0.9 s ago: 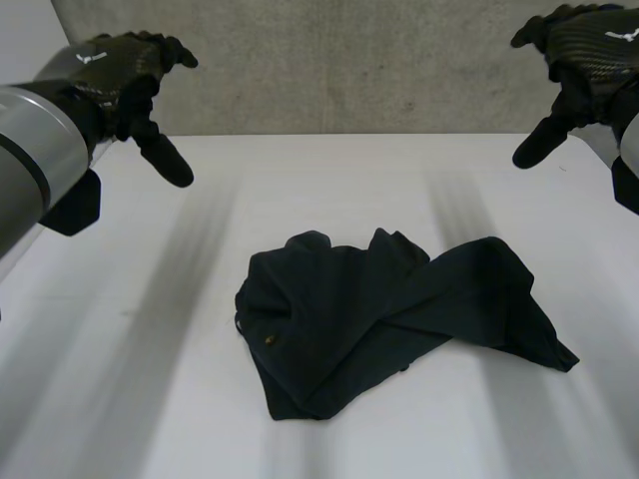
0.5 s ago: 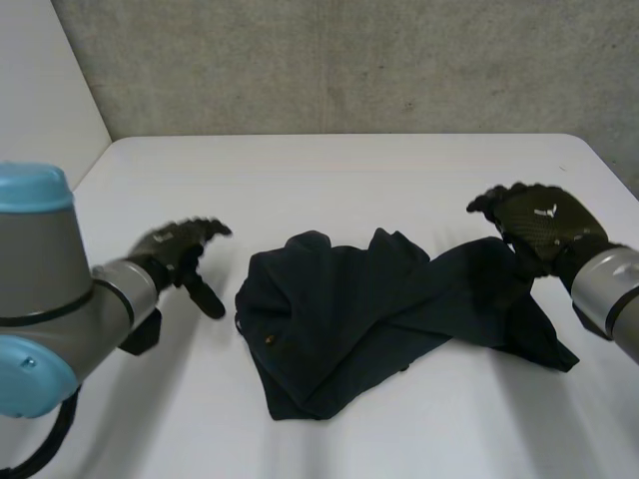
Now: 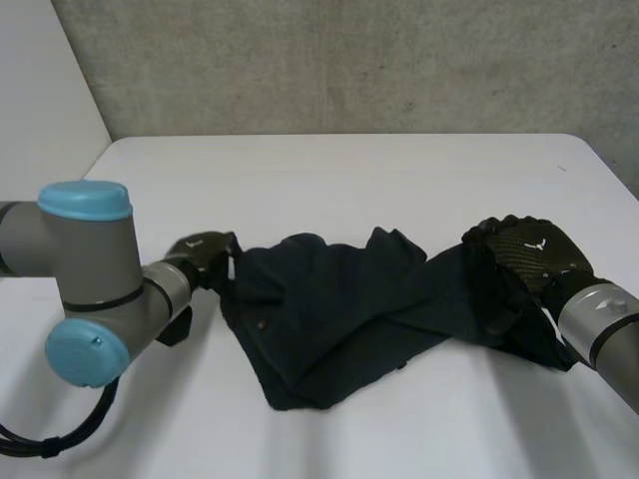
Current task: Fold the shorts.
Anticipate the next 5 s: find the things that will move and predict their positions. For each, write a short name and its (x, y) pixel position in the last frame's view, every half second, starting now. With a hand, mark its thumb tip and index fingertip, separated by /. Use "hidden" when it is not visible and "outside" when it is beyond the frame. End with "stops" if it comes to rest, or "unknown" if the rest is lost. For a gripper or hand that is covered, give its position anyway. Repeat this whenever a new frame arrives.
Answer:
dark navy shorts: (379, 311) (180, 188) (276, 257) (331, 295) (358, 313) (384, 331) (382, 327) (349, 175) (305, 95) (324, 245) (324, 245)
left gloved robot hand: (230, 293)/(238, 265) (183, 56)/(196, 36) (263, 143)/(281, 111) (289, 200)/(308, 167) (280, 238)/(297, 209) (272, 276)/(286, 251) (268, 264)/(284, 236) (235, 120)/(250, 90) (232, 140)/(248, 112) (250, 314)/(268, 284) (200, 341)/(194, 263)
right gloved robot hand: (493, 327)/(466, 241) (497, 323)/(471, 234) (515, 302)/(492, 210) (512, 305)/(491, 216) (496, 325)/(476, 243) (479, 344)/(461, 269) (407, 236)/(379, 168) (389, 75)/(372, 42) (397, 110)/(379, 72) (412, 315)/(391, 254) (425, 336)/(395, 256)

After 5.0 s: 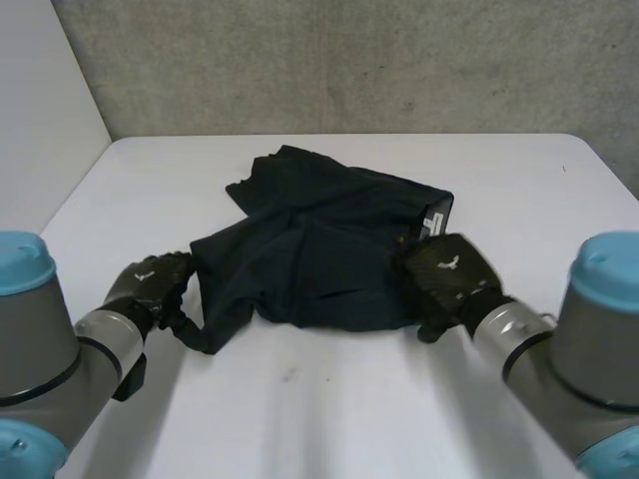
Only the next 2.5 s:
dark navy shorts: (324, 245) (338, 270) (352, 294) (366, 269) (368, 258) (367, 257)
left gloved robot hand: (200, 341)/(194, 263) (203, 341)/(208, 285) (207, 341)/(223, 307) (263, 218)/(275, 192) (299, 181)/(316, 124) (261, 239)/(287, 179)
right gloved robot hand: (425, 336)/(395, 256) (449, 334)/(422, 278) (473, 332)/(449, 300) (485, 266)/(466, 240) (495, 215)/(479, 150) (488, 298)/(470, 221)

